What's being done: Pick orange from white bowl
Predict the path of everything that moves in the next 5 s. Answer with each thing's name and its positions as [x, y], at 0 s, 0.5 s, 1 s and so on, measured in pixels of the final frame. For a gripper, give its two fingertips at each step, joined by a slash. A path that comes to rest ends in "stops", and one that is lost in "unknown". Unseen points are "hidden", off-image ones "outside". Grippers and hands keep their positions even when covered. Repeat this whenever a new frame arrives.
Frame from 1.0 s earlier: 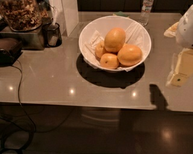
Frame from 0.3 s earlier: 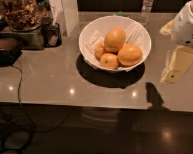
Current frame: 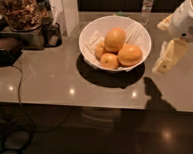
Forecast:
cream robot gripper: [155, 72]/[158, 26] [150, 65]/[155, 22] [146, 62]/[152, 20] [138, 61]/[144, 20] [138, 61]/[143, 21] [132, 61]/[138, 27] [129, 64]/[135, 33] [124, 67]/[130, 42] [122, 65]/[127, 43] [122, 62]/[126, 46] [122, 62]/[125, 46]

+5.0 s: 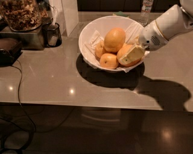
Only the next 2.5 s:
large orange: [129, 56] [129, 56] [133, 54] [140, 52] [146, 51] [155, 61]
cream robot gripper: [122, 62]/[125, 46] [122, 62]/[125, 46] [127, 60]/[130, 44] [135, 57]/[136, 41] [144, 55]/[142, 38] [154, 65]/[150, 49]

